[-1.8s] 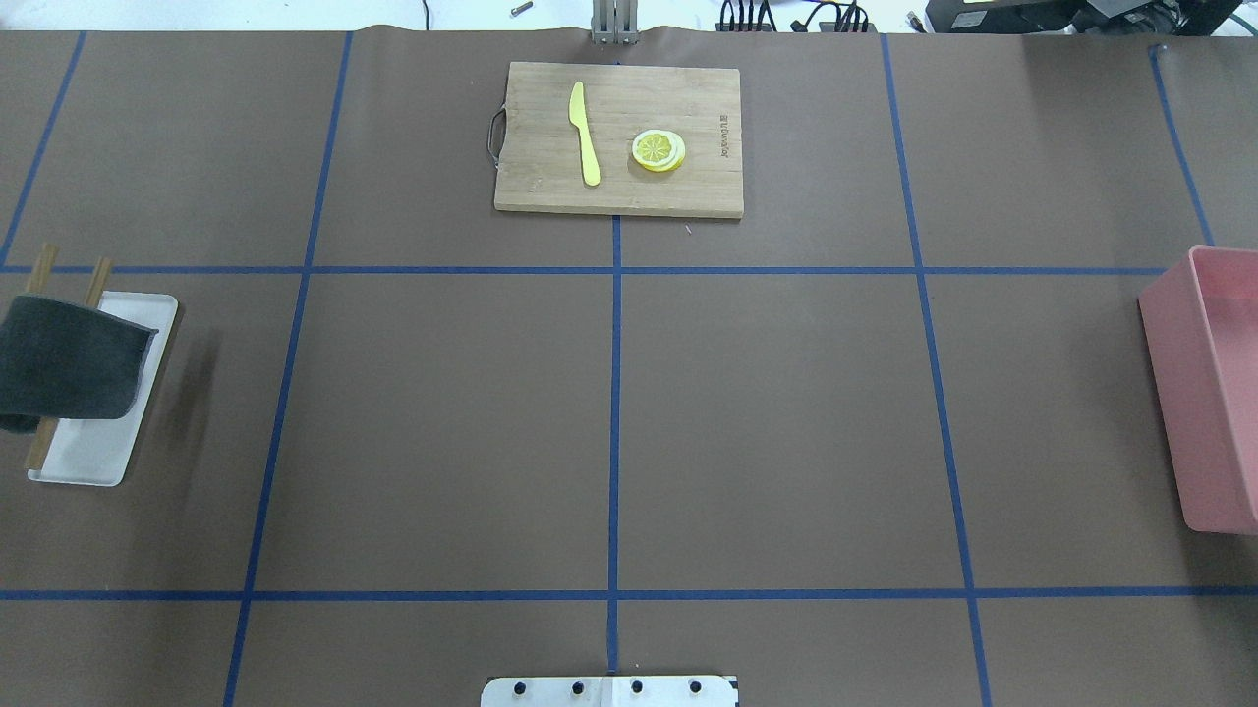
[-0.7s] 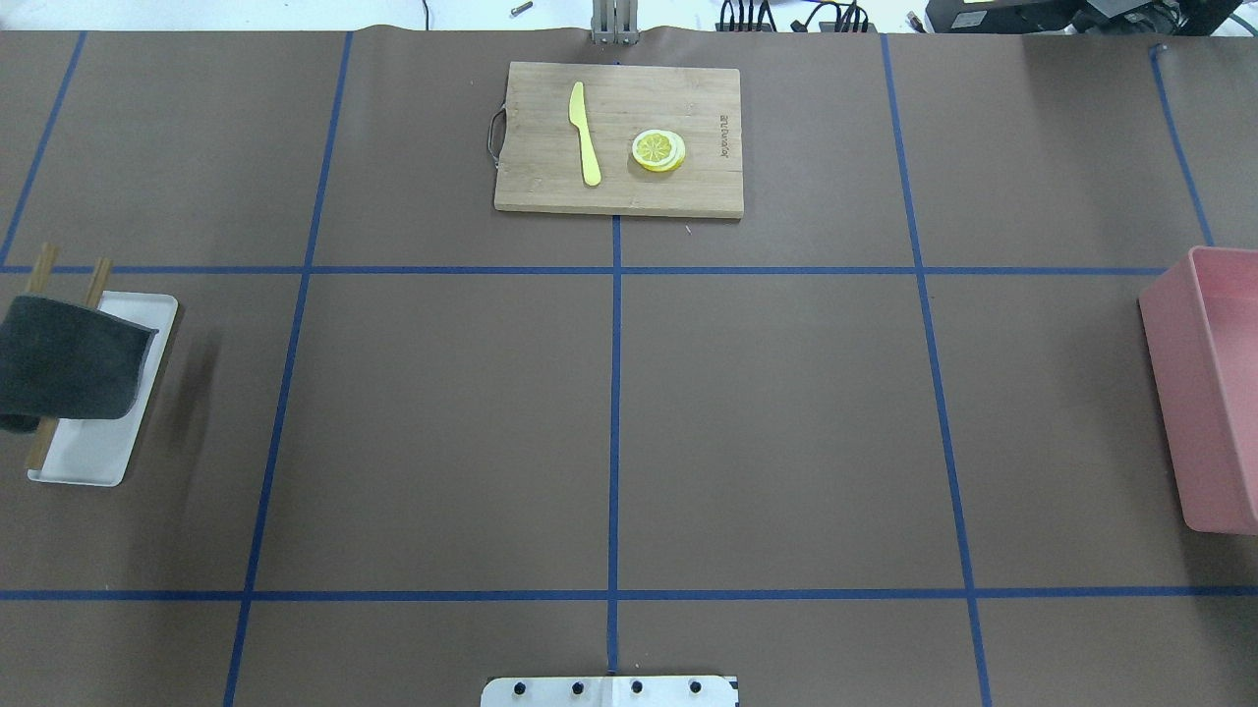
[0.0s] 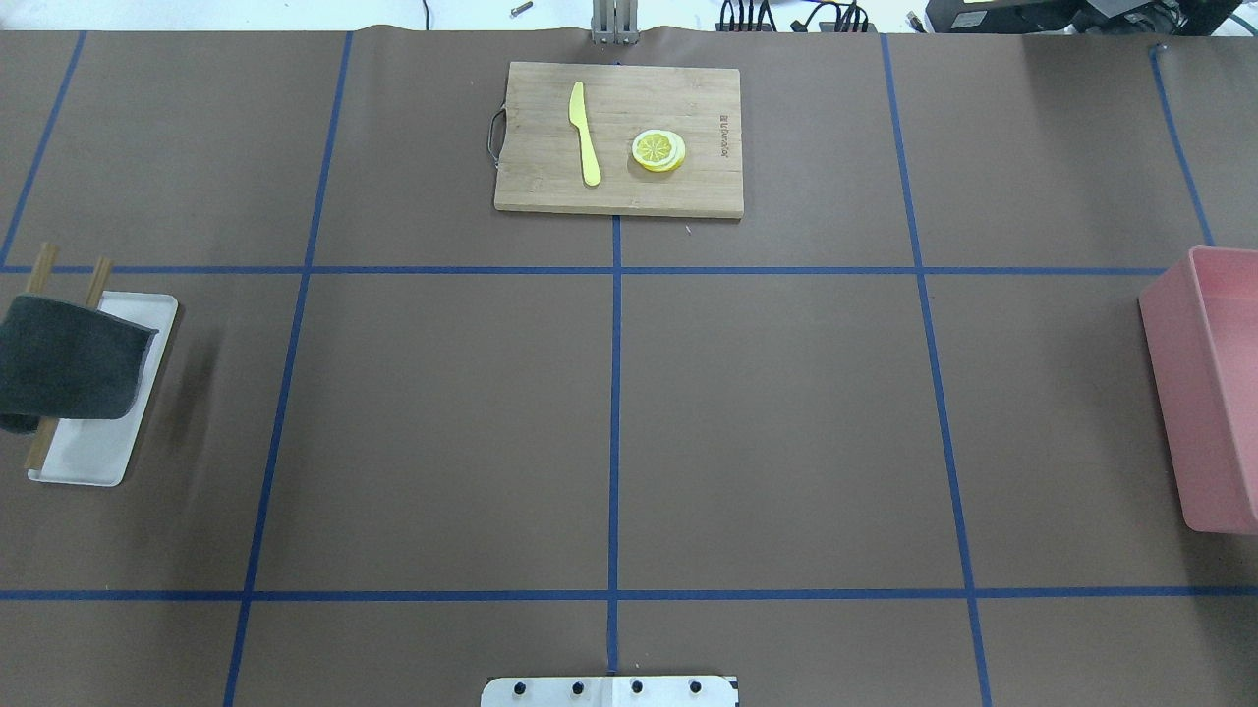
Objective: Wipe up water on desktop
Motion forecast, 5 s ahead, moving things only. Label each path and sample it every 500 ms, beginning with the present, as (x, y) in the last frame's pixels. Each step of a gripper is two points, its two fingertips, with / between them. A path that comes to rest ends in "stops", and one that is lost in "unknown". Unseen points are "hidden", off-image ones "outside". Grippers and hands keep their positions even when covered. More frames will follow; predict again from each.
dark grey cloth: (69, 363) (69, 363) (69, 363) (69, 363) (69, 363) (69, 363) (63, 361) (55, 342) (38, 254) (59, 171) (167, 150)
robot's left gripper: outside outside outside outside outside outside outside outside outside outside (115, 108)/(117, 107)
robot's right gripper: outside outside outside outside outside outside outside outside outside outside (1244, 206)/outside

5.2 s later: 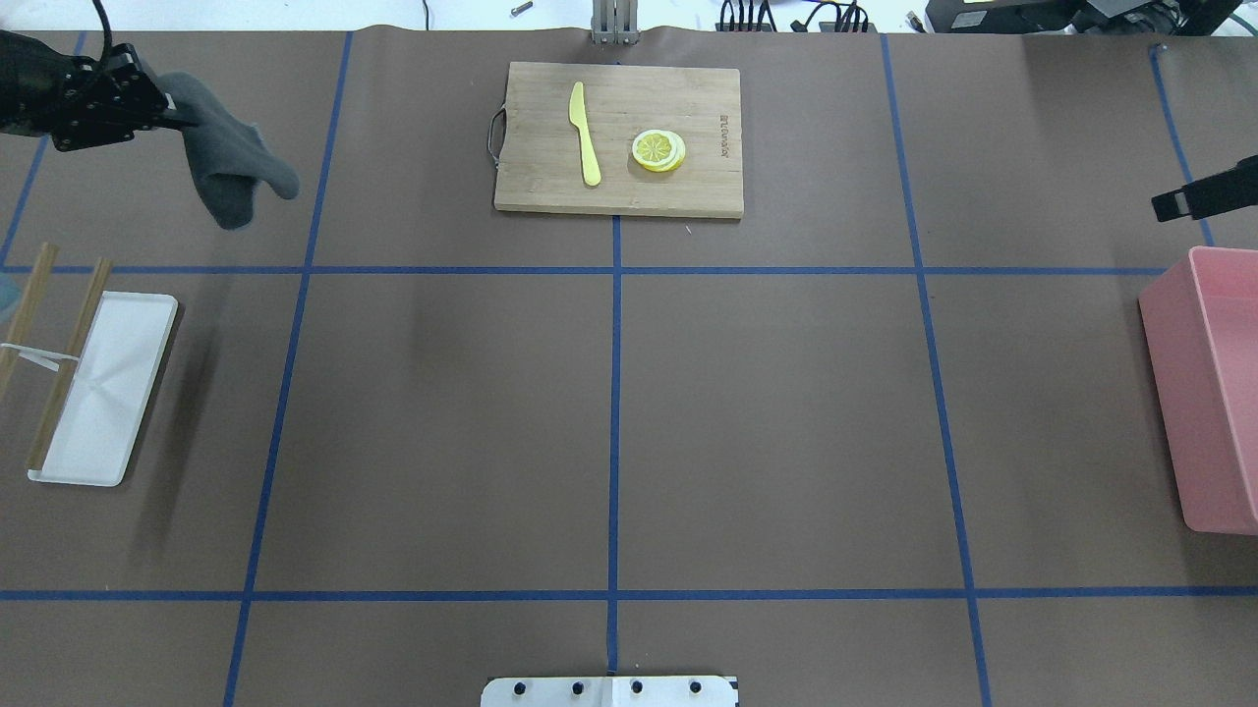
dark grey cloth: (226, 153) (383, 179) (529, 233) (624, 290) (666, 317) (671, 313) (680, 299) (686, 308) (688, 321) (690, 334) (692, 342)
robot's left gripper: (183, 117)/(185, 116) (350, 135)/(351, 133) (500, 186)/(501, 184) (601, 244)/(603, 243) (654, 272)/(656, 270) (649, 268)/(651, 266) (659, 254)/(660, 252) (664, 260)/(666, 258) (666, 272)/(668, 270) (668, 285)/(670, 283) (675, 296)/(677, 294)
robot's right gripper: (1154, 209)/(1230, 181) (935, 232)/(1014, 194) (775, 315)/(848, 263) (731, 334)/(800, 279) (723, 334)/(788, 280) (711, 350)/(776, 294) (699, 372)/(763, 316) (700, 370)/(756, 320) (703, 363)/(750, 322) stops

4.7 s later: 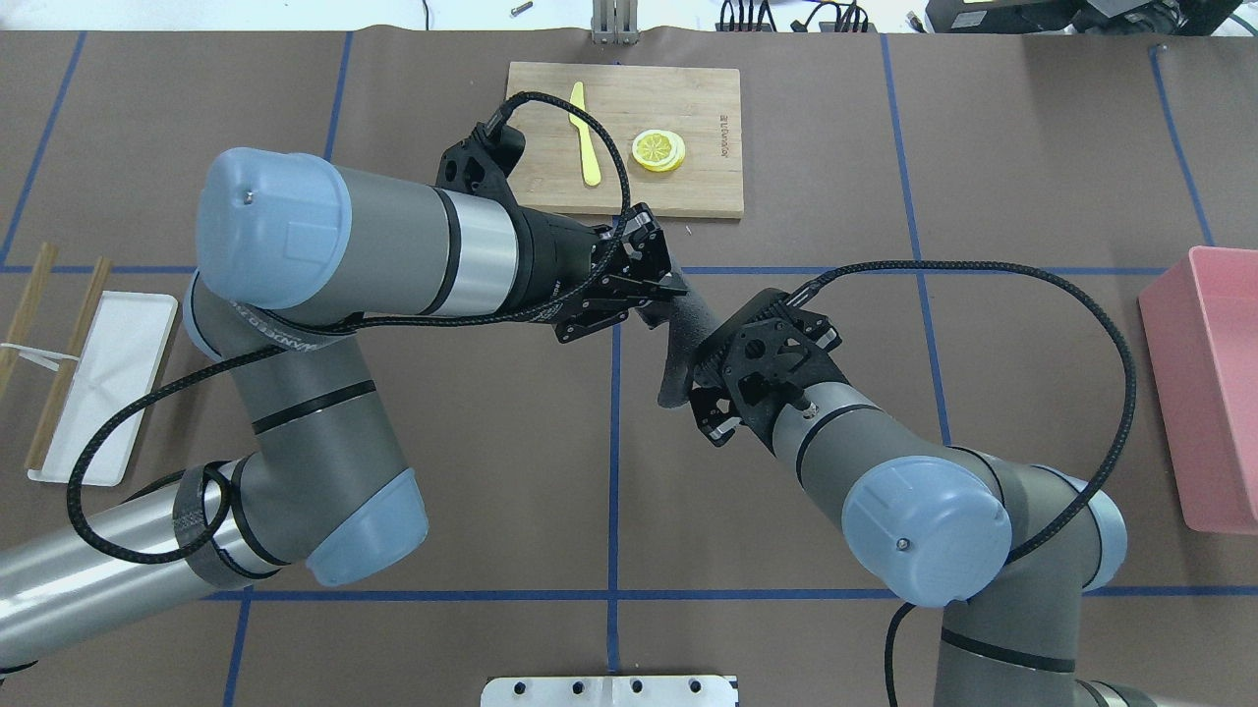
dark grey cloth: (690, 338) (693, 343) (689, 352) (682, 363) (675, 372) (694, 346) (753, 336) (821, 338) (864, 351) (885, 370) (909, 385)
robot's left gripper: (670, 290)/(672, 288) (675, 296)/(677, 294) (675, 297)/(676, 295) (640, 308)/(660, 291) (517, 276)/(580, 237) (366, 190)/(444, 184) (154, 138)/(237, 178) outside outside outside outside
robot's right gripper: (703, 361)/(748, 322) (701, 356)/(739, 323) (718, 335)/(720, 334) (719, 331)/(721, 330) (722, 323)/(724, 322) (742, 298)/(744, 297) (801, 294)/(803, 293) (886, 301)/(888, 300) (920, 317)/(922, 316) (967, 354)/(969, 353) (1046, 382)/(1048, 381)

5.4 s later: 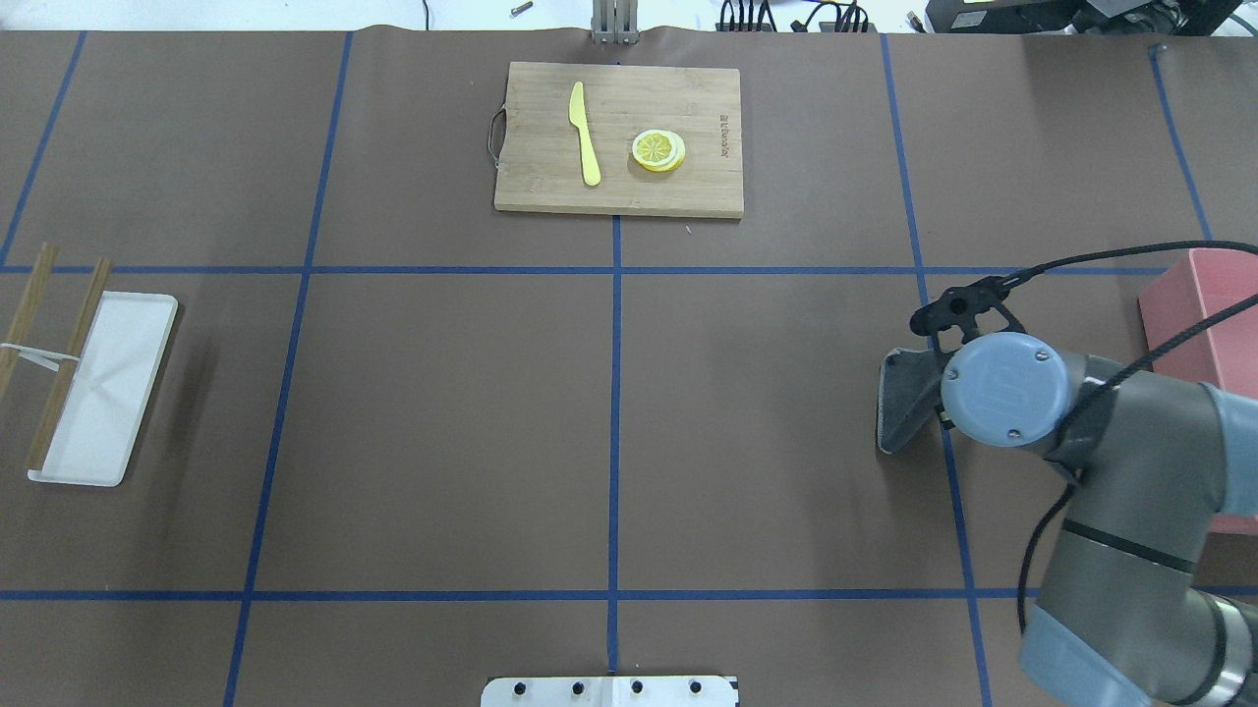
dark grey cloth: (924, 393) (810, 396) (675, 402) (666, 417) (735, 442) (783, 461) (831, 480) (795, 467) (688, 437) (647, 433) (752, 436)
robot's right gripper: (996, 393)/(998, 392) (816, 382)/(817, 381) (677, 399)/(679, 399) (682, 427)/(684, 428) (841, 474)/(842, 474) (1001, 505)/(1003, 505) (951, 524)/(953, 523) (780, 480)/(782, 480) (634, 438)/(636, 438) (602, 431)/(604, 432) (737, 449)/(739, 449)

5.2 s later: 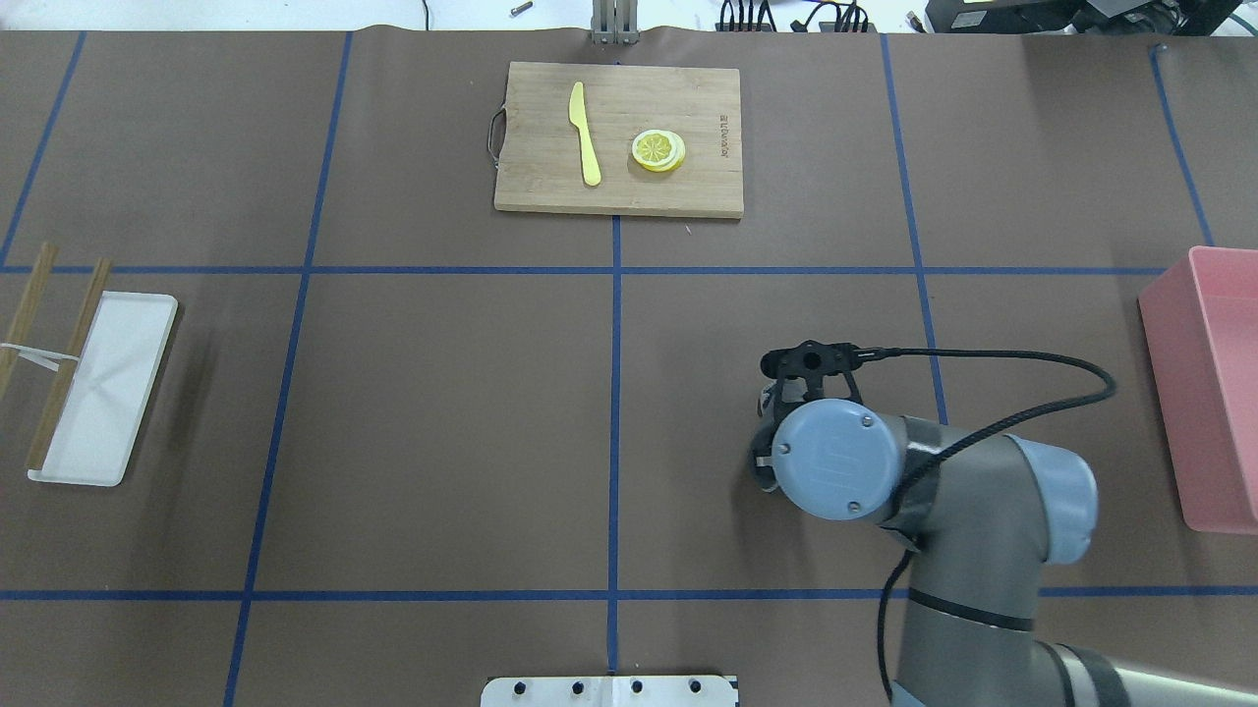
dark grey cloth: (800, 438) (860, 432) (887, 428) (759, 399) (643, 357) (637, 310) (810, 231) (1071, 217) hidden hidden hidden
robot's right gripper: (820, 457)/(822, 457) (1001, 460)/(1003, 460) (953, 441)/(954, 440) (769, 388)/(771, 388) (625, 357)/(627, 358) (665, 316)/(667, 316) (855, 240)/(857, 240) (1109, 233)/(1111, 233) outside outside outside

